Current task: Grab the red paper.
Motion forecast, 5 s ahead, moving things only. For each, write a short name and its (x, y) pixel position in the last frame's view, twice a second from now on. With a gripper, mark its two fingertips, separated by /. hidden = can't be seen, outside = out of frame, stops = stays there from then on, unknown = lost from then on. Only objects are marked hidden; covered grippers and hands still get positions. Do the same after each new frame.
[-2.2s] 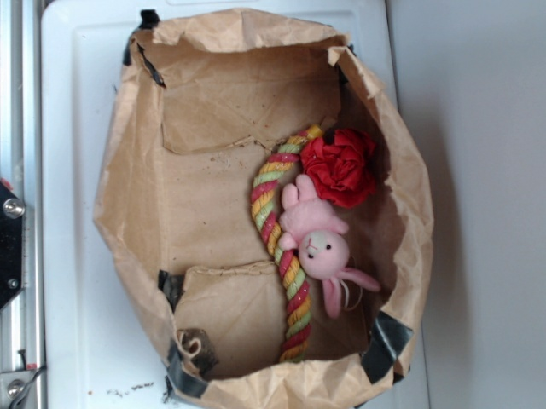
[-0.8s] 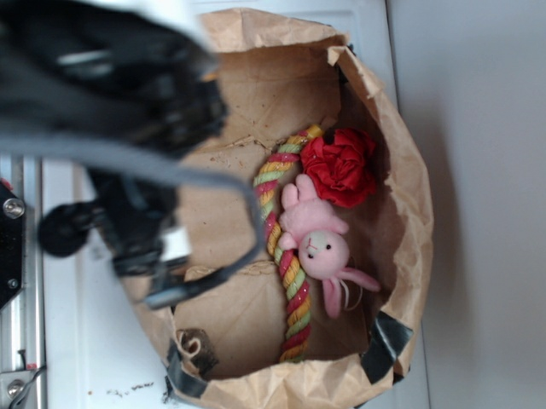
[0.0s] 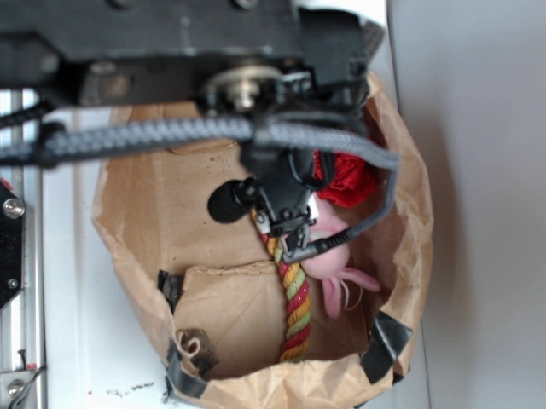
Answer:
black robot gripper: (303, 211)/(307, 109) (304, 212)/(308, 110) (320, 209)/(322, 116) (318, 228)/(322, 136) (325, 236)/(331, 145) (338, 239)/(345, 150) (349, 233)/(357, 145) (353, 227)/(360, 137) (353, 227)/(361, 138) (352, 225)/(359, 140) (350, 223)/(355, 143)

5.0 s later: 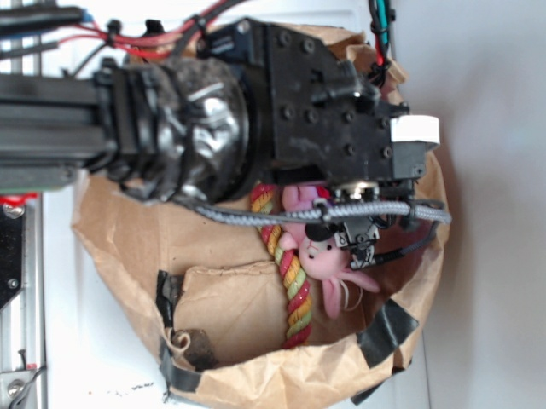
black robot gripper: (350, 223)/(355, 143) (354, 219)/(359, 152) (358, 215)/(363, 164) (359, 199)/(362, 178) (355, 196)/(357, 177) (341, 192)/(343, 173) (322, 188)/(323, 169) (316, 207)/(319, 155) (327, 235)/(332, 142) (338, 237)/(344, 148) (356, 231)/(361, 152)

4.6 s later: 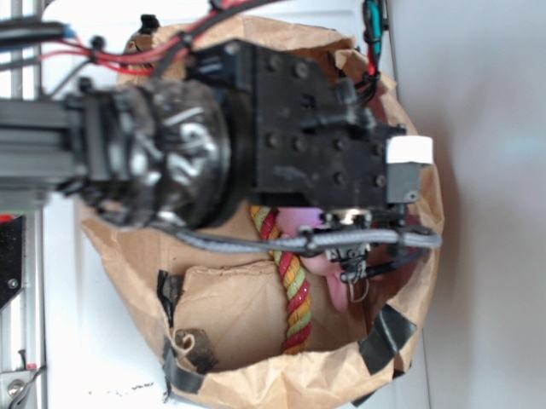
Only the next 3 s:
black robot gripper: (340, 235)/(346, 150) (360, 230)/(365, 152) (370, 225)/(375, 160) (369, 221)/(372, 176) (367, 216)/(370, 193) (357, 216)/(360, 191) (340, 217)/(343, 189)

